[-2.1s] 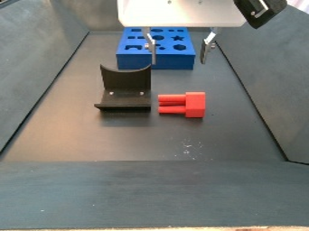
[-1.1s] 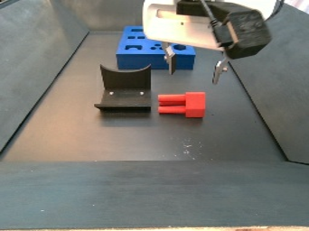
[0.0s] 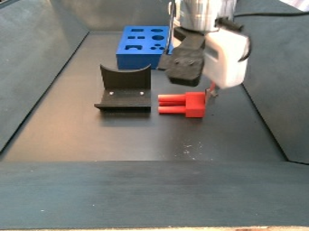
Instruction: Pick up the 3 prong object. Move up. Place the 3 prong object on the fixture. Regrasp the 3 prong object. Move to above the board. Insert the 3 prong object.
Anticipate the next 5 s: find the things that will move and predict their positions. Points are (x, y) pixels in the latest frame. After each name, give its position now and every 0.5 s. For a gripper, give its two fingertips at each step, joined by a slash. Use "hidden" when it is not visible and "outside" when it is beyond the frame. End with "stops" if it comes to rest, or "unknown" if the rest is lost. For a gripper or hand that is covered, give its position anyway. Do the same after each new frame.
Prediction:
red three-prong object: (183, 105) (183, 105) (182, 103) (181, 101) (181, 101) (181, 101) (182, 100) (183, 86) (185, 69) (188, 46) (186, 27)
gripper: (189, 85)/(207, 103) (194, 91)/(201, 112) (197, 99)/(196, 120) (197, 104)/(196, 113) (198, 105)/(197, 114) (197, 104)/(196, 113) (198, 103)/(197, 113) (201, 89)/(200, 98) (203, 74)/(203, 83) (208, 53)/(208, 61) (211, 34)/(212, 40)

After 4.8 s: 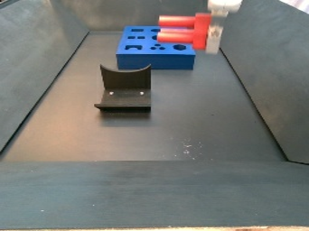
red three-prong object: (190, 31) (182, 22) (165, 22) (150, 23) (139, 23) (131, 25) (125, 28) (126, 38) (127, 72) (124, 80) (126, 80)
gripper: (212, 39)/(212, 45) (199, 33)/(204, 39) (178, 32)/(188, 38) (160, 32)/(174, 37) (141, 23)/(158, 29) (124, 20)/(142, 25) (114, 20)/(133, 22) (118, 32)/(136, 31) (118, 61)/(134, 60) (116, 66)/(132, 66) (106, 63)/(141, 64)

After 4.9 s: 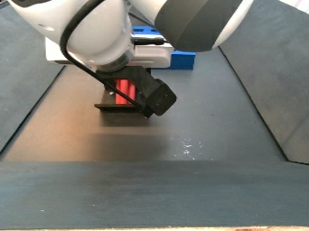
gripper: (106, 65)/(141, 66) (101, 42)/(139, 44) (97, 18)/(138, 19) (101, 5)/(141, 5) (101, 8)/(141, 6) (101, 10)/(141, 6) (101, 9)/(143, 6) (101, 8)/(144, 6) (101, 6)/(144, 3) (105, 24)/(147, 20) (110, 54)/(148, 49)

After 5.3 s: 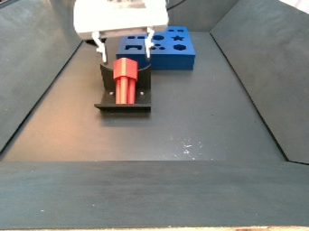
red three-prong object: (126, 80) (126, 80) (124, 77) (112, 57) (94, 27) hidden hidden hidden hidden hidden hidden
gripper: (110, 66)/(147, 62) (110, 79)/(145, 76) (119, 77)/(135, 76) (106, 57)/(124, 56) (85, 23)/(109, 23) outside outside outside outside outside outside

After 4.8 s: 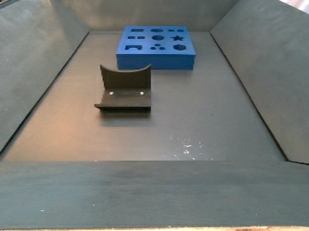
red three-prong object: hidden hidden hidden hidden hidden hidden (163, 0) (161, 6) (159, 13) (159, 17) (162, 21)
gripper: outside outside outside outside outside outside outside (154, 6)/(163, 10) (155, 7)/(163, 11) (157, 10)/(165, 14) (160, 15)/(167, 18)

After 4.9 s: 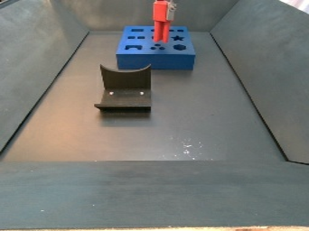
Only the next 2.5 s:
red three-prong object: (162, 21) (163, 24) (160, 27) (158, 28) (160, 30) (161, 39)
gripper: (160, 14)/(167, 18) (161, 18)/(167, 21) (158, 21)/(164, 25) (156, 22)/(162, 26) (159, 23)/(165, 28) (159, 32)/(165, 36)

